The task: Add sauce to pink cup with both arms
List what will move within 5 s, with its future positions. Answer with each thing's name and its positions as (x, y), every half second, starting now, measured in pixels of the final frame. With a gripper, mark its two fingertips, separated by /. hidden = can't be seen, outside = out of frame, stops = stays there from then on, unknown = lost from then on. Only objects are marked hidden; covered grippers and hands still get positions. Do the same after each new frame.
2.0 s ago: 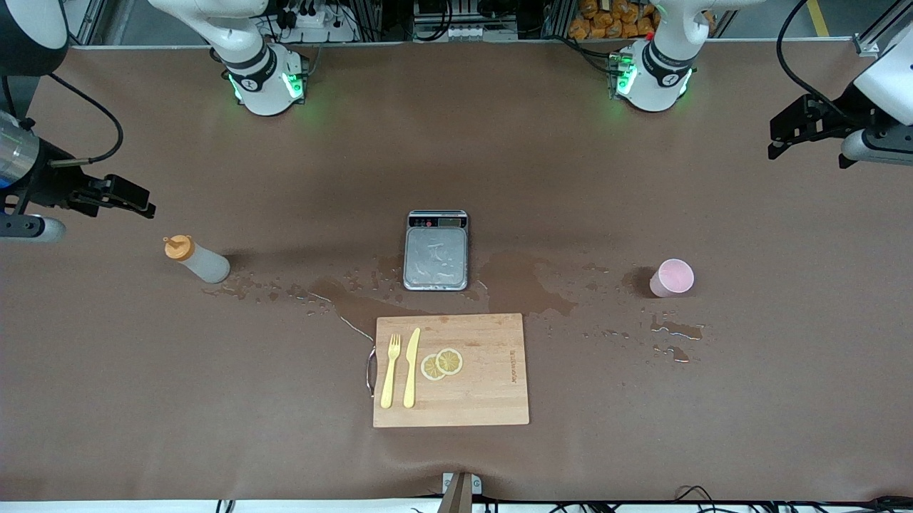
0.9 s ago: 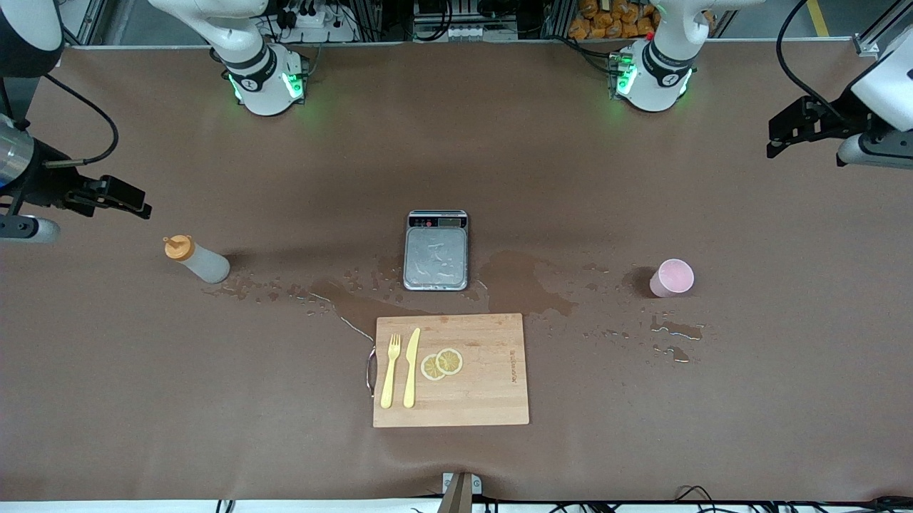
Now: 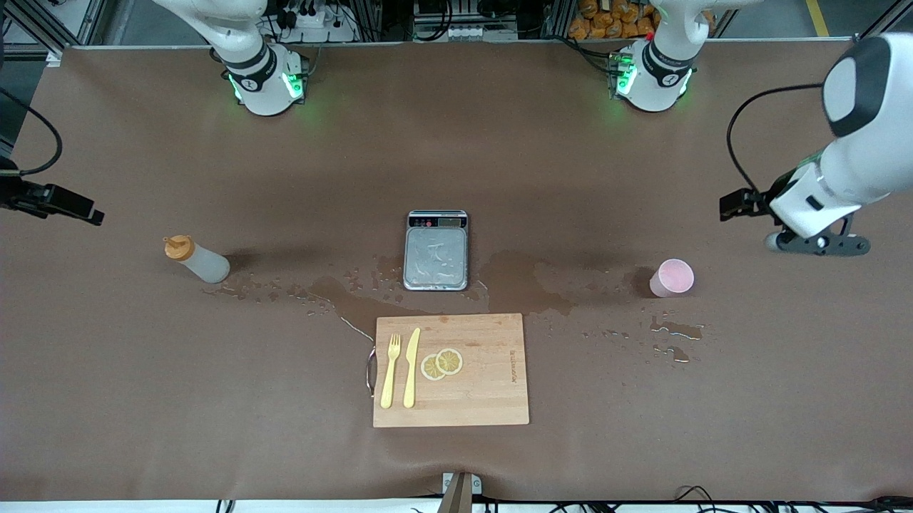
pink cup: (672, 278) (672, 278) (672, 278) (672, 278) (672, 278) (673, 278) (676, 281) (667, 280) (604, 264) (534, 241) (490, 238)
robot's left gripper: (723, 217)/(772, 221) (700, 246)/(745, 249) (693, 265)/(734, 268) (681, 278)/(719, 281) (674, 277)/(705, 280) (682, 278)/(685, 279) (688, 284)/(690, 284) (680, 281)/(682, 281) (615, 263)/(617, 263) (546, 238)/(548, 238) (487, 229)/(489, 228)
robot's right gripper: (50, 214)/(100, 220) (28, 220)/(74, 231) (35, 225)/(71, 242) (69, 234)/(84, 256) (105, 231)/(112, 257) (137, 231)/(133, 261) (157, 231)/(153, 263) (182, 238)/(177, 271) (194, 242)/(191, 275) (200, 246)/(198, 275) (205, 248)/(204, 270)

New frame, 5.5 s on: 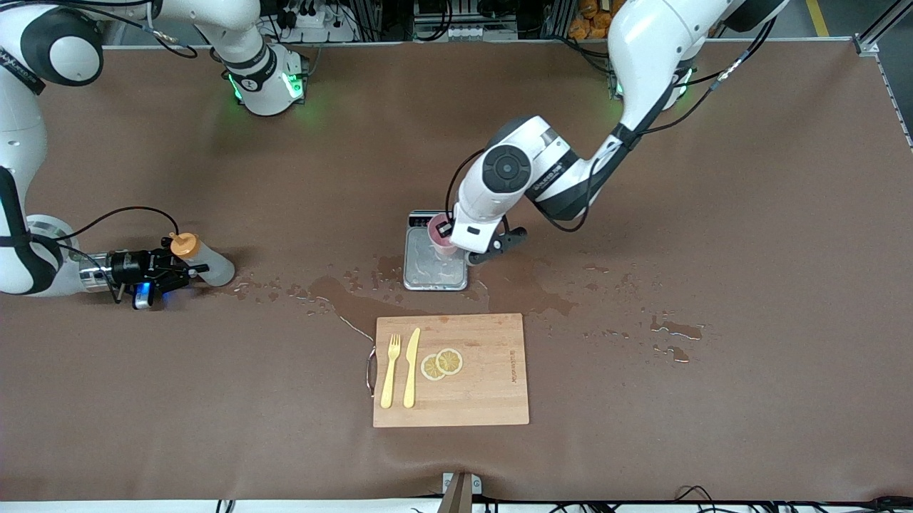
sauce bottle with orange cap: (204, 261) (203, 271) (201, 276) (211, 281) (231, 279) (251, 277) (276, 273) (320, 262) (347, 251) (368, 241) hidden
robot's left gripper: (456, 228)/(458, 228) (445, 230)/(447, 229) (446, 238)/(447, 237) (434, 250)/(455, 237) (454, 269)/(485, 245) (531, 290)/(564, 264) (611, 301)/(647, 279) (639, 301)/(677, 281) (642, 299)/(681, 280) (653, 293)/(695, 278) (664, 267)/(712, 262)
robot's right gripper: (209, 253)/(208, 266) (206, 263)/(206, 278) (205, 267)/(207, 283) (214, 271)/(219, 288) (216, 273)/(222, 290) (232, 269)/(238, 287) (274, 266)/(279, 284) (310, 253)/(312, 271) (335, 240)/(336, 258) (345, 229)/(345, 246) (334, 220)/(333, 239)

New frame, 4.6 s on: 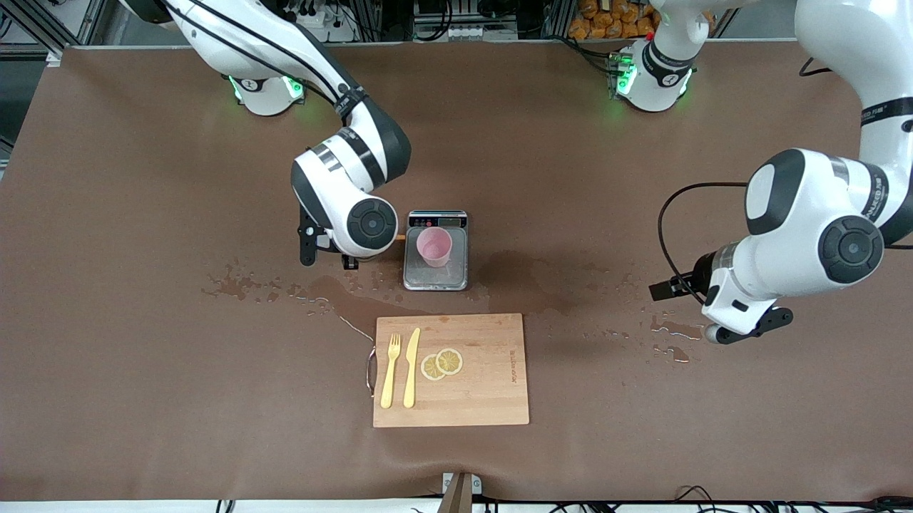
sauce bottle with orange cap: (371, 239) hidden hidden hidden (305, 250) (262, 253) (221, 254) (187, 253) (189, 241) (200, 244) (201, 250)
robot's left gripper: (655, 291)/(697, 278) (667, 262)/(715, 258) (680, 233)/(732, 233) (715, 203)/(771, 204) (734, 170)/(794, 170) (737, 165)/(797, 167) (747, 157)/(808, 160) (746, 158)/(806, 161) stops
robot's right gripper: (344, 227)/(344, 244) (333, 221)/(332, 239) (335, 225)/(334, 241) (332, 228)/(331, 243) (287, 241)/(291, 256) (244, 249)/(252, 264) (212, 252)/(222, 264) (186, 247)/(195, 259) (187, 233)/(193, 244) (201, 237)/(205, 247) (201, 241)/(205, 255)

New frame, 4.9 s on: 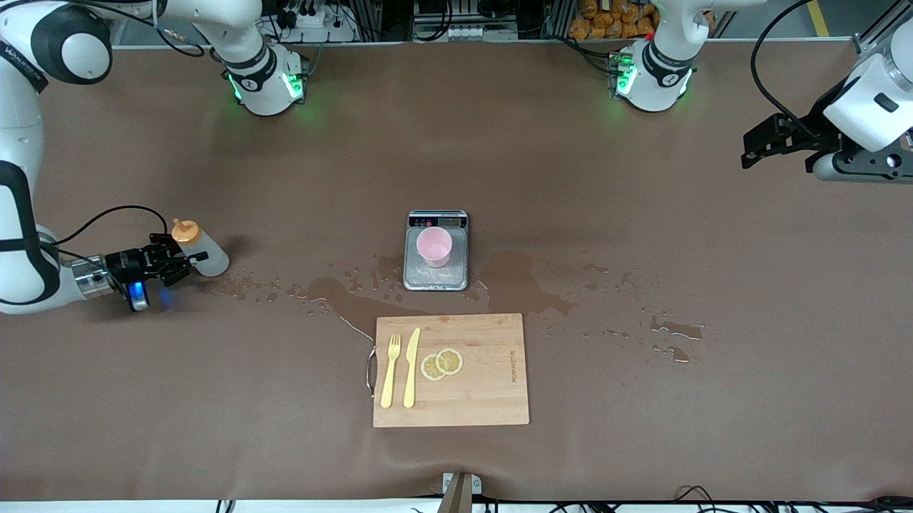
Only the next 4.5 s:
robot's right gripper: (203, 242)/(206, 253) (186, 247)/(192, 276) (158, 260)/(163, 289) (161, 257)/(175, 286) (136, 245)/(164, 270) (155, 223)/(191, 244) (173, 193)/(212, 212) (124, 195)/(172, 205) (97, 212)/(148, 221) (92, 214)/(143, 223)

